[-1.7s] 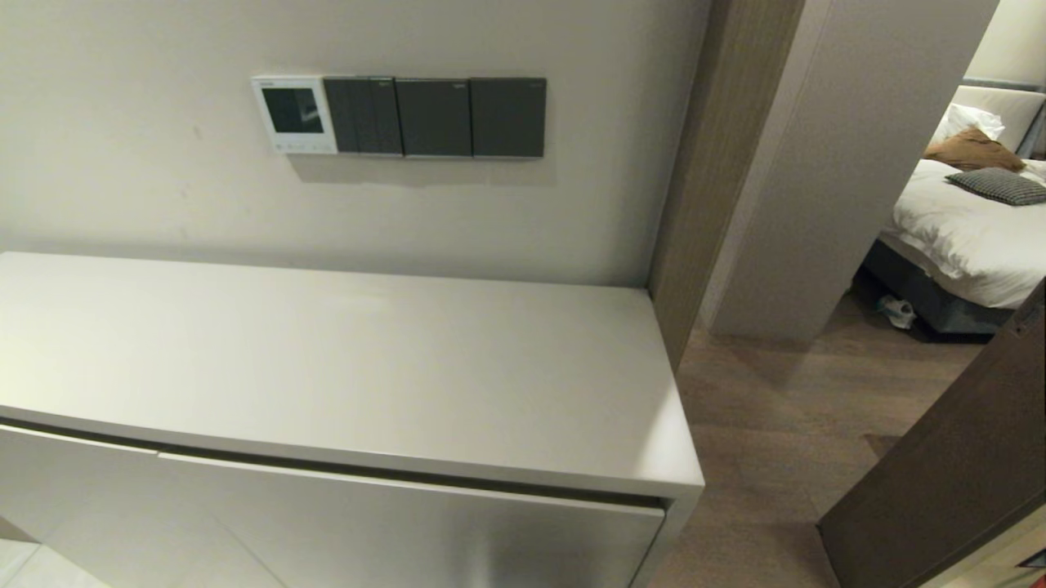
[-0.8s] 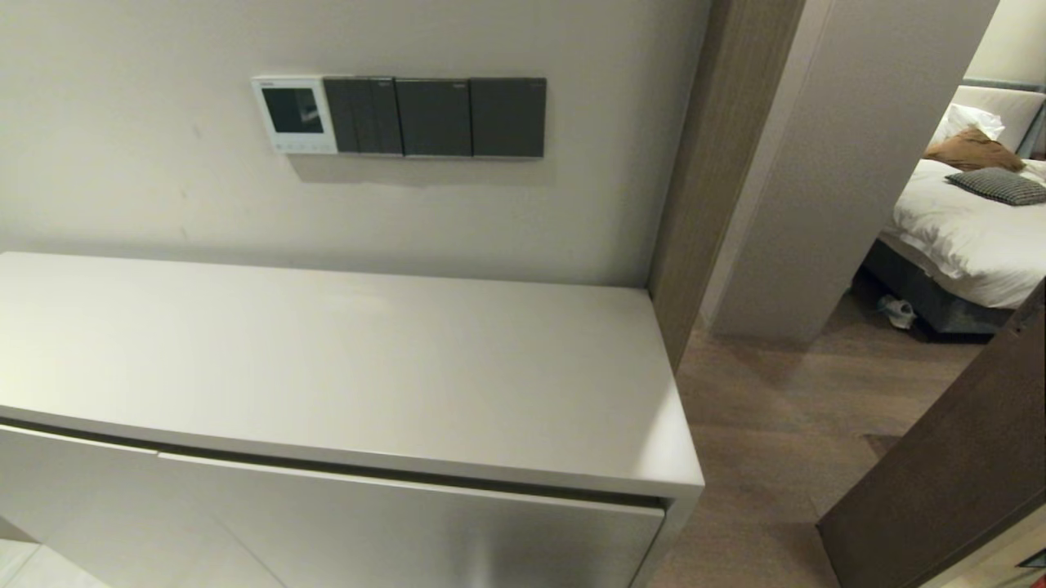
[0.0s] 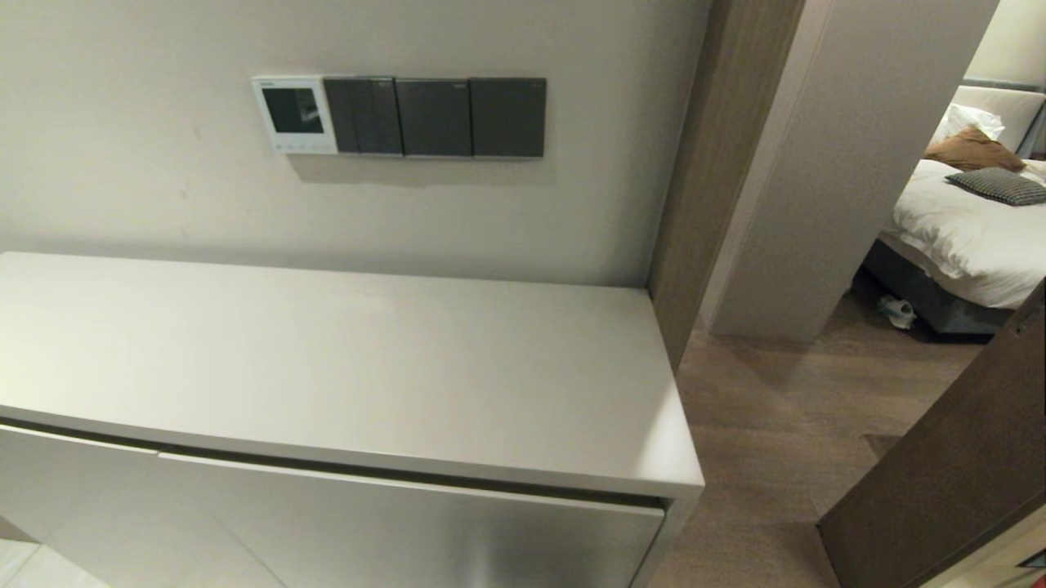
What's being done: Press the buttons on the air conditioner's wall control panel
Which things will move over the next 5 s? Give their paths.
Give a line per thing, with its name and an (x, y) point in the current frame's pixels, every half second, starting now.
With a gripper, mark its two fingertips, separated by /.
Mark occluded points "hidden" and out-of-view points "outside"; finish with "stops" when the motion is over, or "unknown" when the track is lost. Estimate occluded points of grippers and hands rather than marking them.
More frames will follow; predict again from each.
robot's left gripper: outside outside outside (183, 122)/(185, 122) (295, 118)/(297, 118) (326, 126)/(327, 125) (334, 138)/(335, 138) (316, 137)/(317, 137) (316, 142)/(317, 142) stops

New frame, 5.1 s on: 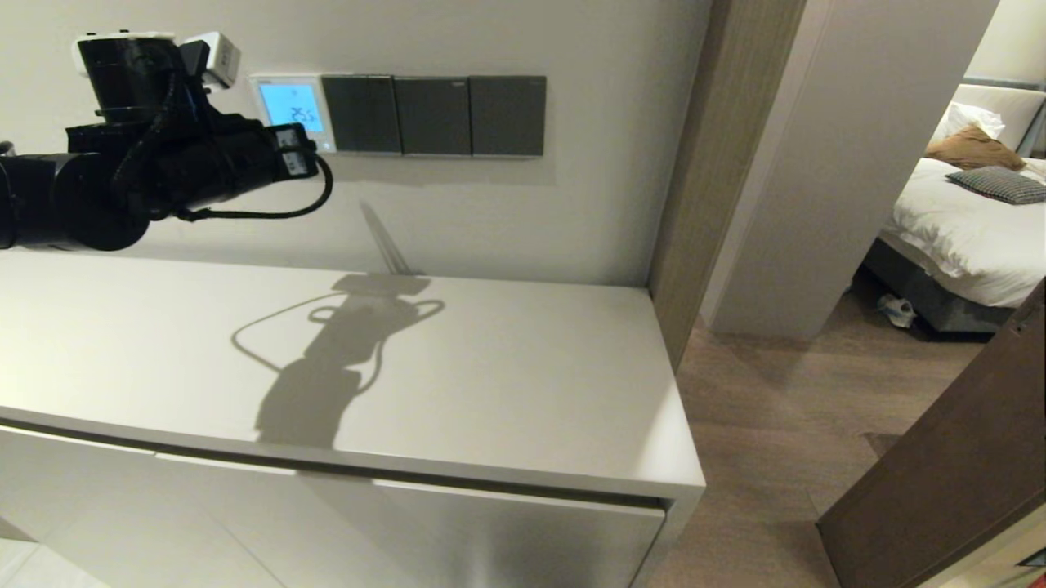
robot's left gripper: (308, 144)/(309, 144) (282, 138)/(284, 137) (281, 143)/(283, 143) (288, 151)/(289, 150) stops

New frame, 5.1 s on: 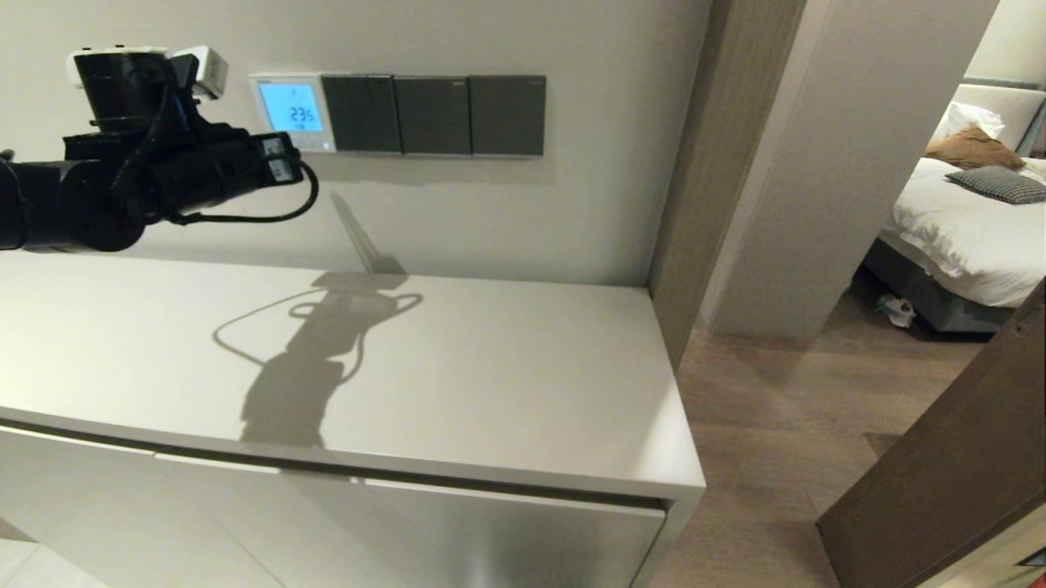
robot's left gripper: (292, 151)/(293, 151) (284, 147)/(285, 147) (242, 146)/(243, 146) (120, 158)/(122, 158) (57, 322)/(59, 322) (69, 467)/(71, 467) (88, 535)/(90, 535) outside outside outside outside

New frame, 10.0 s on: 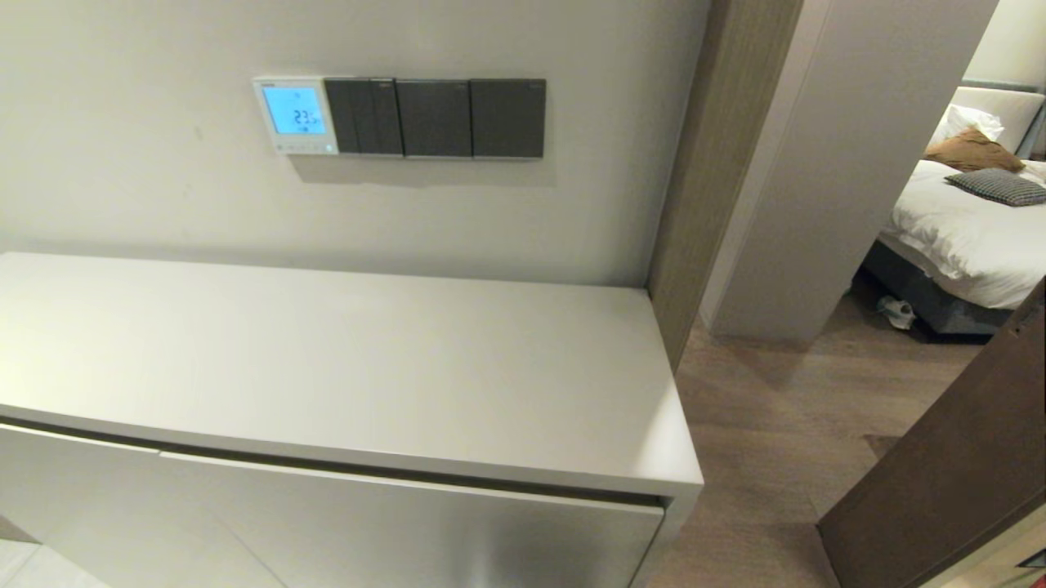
robot's left gripper: outside (48, 232)/(51, 232) (230, 156)/(232, 156) (320, 155)/(321, 155) (334, 168)/(336, 168) (320, 153)/(321, 153) (322, 154)/(323, 154) (324, 154)/(325, 153) (323, 152)/(324, 152) (317, 151)/(318, 150) (301, 146)/(303, 146)

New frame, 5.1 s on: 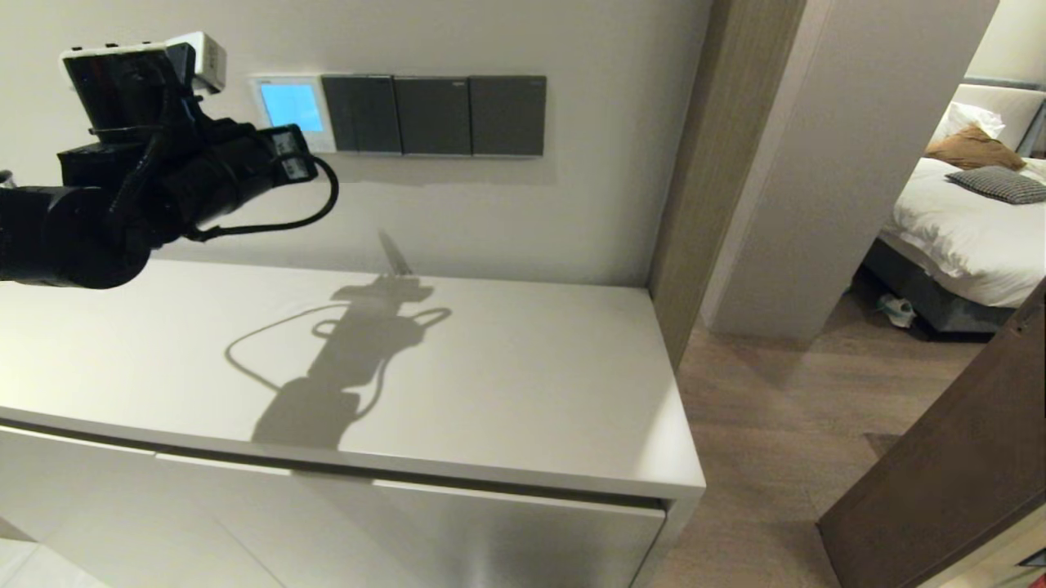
robot's left gripper: (298, 143)/(299, 142) (293, 133)/(294, 132) (246, 133)/(248, 133) (124, 174)/(127, 174) (48, 359)/(50, 359) (41, 481)/(43, 481) (28, 560)/(31, 560) outside outside outside outside

